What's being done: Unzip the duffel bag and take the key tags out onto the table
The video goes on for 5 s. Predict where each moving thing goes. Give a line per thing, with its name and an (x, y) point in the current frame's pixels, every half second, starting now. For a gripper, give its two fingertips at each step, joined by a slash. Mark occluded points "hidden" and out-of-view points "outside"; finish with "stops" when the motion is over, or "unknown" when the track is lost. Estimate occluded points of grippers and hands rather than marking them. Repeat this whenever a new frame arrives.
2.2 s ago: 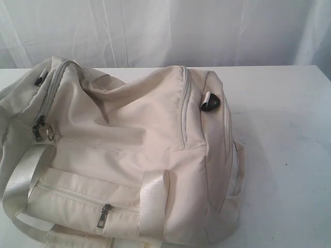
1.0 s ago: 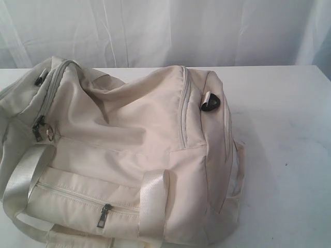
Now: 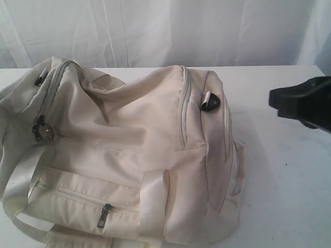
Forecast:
beige duffel bag: (120, 154) (120, 154) (119, 154) (121, 152) (126, 151) (124, 157) (121, 161) (120, 161) (120, 161) (119, 159) (120, 156)
robot's left gripper: outside outside/(8, 44) (22, 62)/(47, 57) (40, 66)/(46, 65) (6, 63)/(12, 62) outside outside outside (12, 54)/(40, 47) (38, 64)/(41, 63) (26, 47)/(29, 47)
robot's right gripper: (272, 96)/(272, 96) (234, 115)/(237, 116) (187, 108)/(210, 121) (184, 121)/(187, 121) (238, 102)/(241, 103) (249, 89)/(261, 92) (241, 22)/(270, 29) (198, 70)/(223, 73) (185, 70)/(209, 77) (191, 71)/(198, 73) (215, 73)/(216, 74)

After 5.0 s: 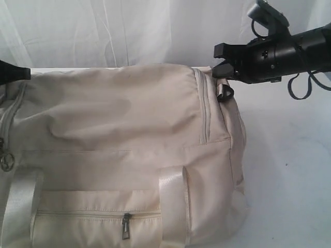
robot's left gripper: (26, 47)/(29, 47) (17, 30)/(20, 29) (3, 36)/(11, 35) outside outside outside outside outside outside outside outside
robot's right gripper: (215, 73)/(216, 74) (230, 82)/(231, 82) (233, 43)/(257, 45) (77, 129)/(90, 95) (34, 161)/(57, 129) (10, 190)/(33, 156) (10, 187)/(35, 155) (10, 169)/(18, 161) (11, 144)/(12, 142) outside (17, 175)/(18, 173)

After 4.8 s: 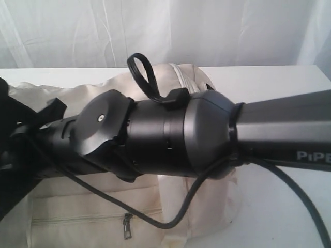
robot's left gripper: outside outside outside outside outside outside outside outside (5, 62)/(39, 74) (25, 83)/(33, 86) (2, 69)/(10, 73)
robot's right gripper: outside (13, 183)/(15, 181) outside/(0, 110) (4, 76)/(5, 74) (27, 66)/(28, 65) (38, 70)/(39, 69) (26, 61)/(27, 60) (24, 71)/(24, 70) (33, 82)/(34, 81) (33, 82)/(34, 81) (40, 67)/(40, 66)

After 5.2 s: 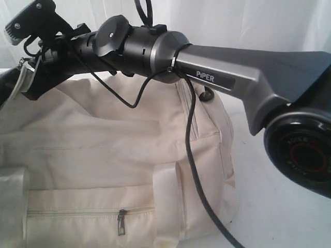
robot's left gripper: outside outside outside outside outside outside/(15, 66) (42, 62)/(69, 89) (68, 58)/(83, 72) (61, 55)/(64, 58) (17, 45)/(21, 47) (6, 44)/(9, 45)
robot's right gripper: (39, 63)/(40, 62) (52, 66)/(53, 65) (82, 74)/(82, 73) (90, 71)/(91, 70) (93, 65)/(94, 64) (90, 66)/(90, 65) (89, 66)/(90, 65) (88, 66)/(89, 66) (90, 64)/(91, 63) (95, 65)/(96, 64) (131, 57)/(131, 57)

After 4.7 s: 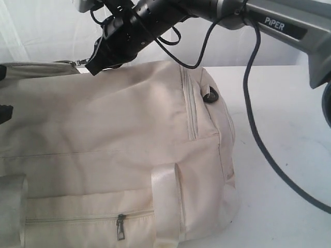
beige duffel bag: (115, 154) (114, 152) (114, 151) (114, 152) (114, 153) (114, 153) (113, 151) (112, 148) (111, 147) (115, 152) (117, 156)
robot's left gripper: (15, 45)/(19, 46) (3, 46)/(7, 47) (1, 48)/(5, 50) outside/(2, 51) outside/(1, 51) outside/(1, 51) outside/(2, 48) outside/(3, 46) (0, 55)/(4, 58) (23, 197)/(23, 207) (42, 238)/(41, 247)
robot's right gripper: (99, 67)/(100, 66) (137, 60)/(137, 60) (166, 42)/(166, 42) (178, 37)/(178, 36) (194, 60)/(194, 60) (209, 73)/(210, 72) (212, 174)/(213, 174) (204, 195)/(212, 179) (181, 80)/(206, 55) (178, 68)/(205, 42) (171, 59)/(196, 34)

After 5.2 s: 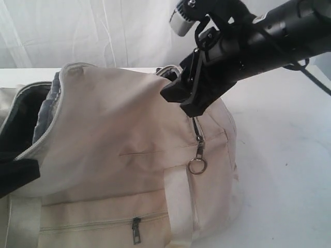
beige duffel bag: (117, 158) (117, 158) (118, 159) (117, 166) stops
robot's left gripper: (44, 241)/outside (43, 240)/outside (43, 240)/outside (43, 240)/outside outside (59, 237)/outside outside outside outside outside outside
robot's right gripper: (165, 95)/(183, 69) (155, 96)/(174, 77) (158, 81)/(158, 81) (183, 232)/(182, 231) outside/(157, 246) outside/(141, 210) (118, 84)/(148, 56) (143, 66)/(159, 56) (117, 110)/(125, 105) (111, 222)/(111, 220) outside

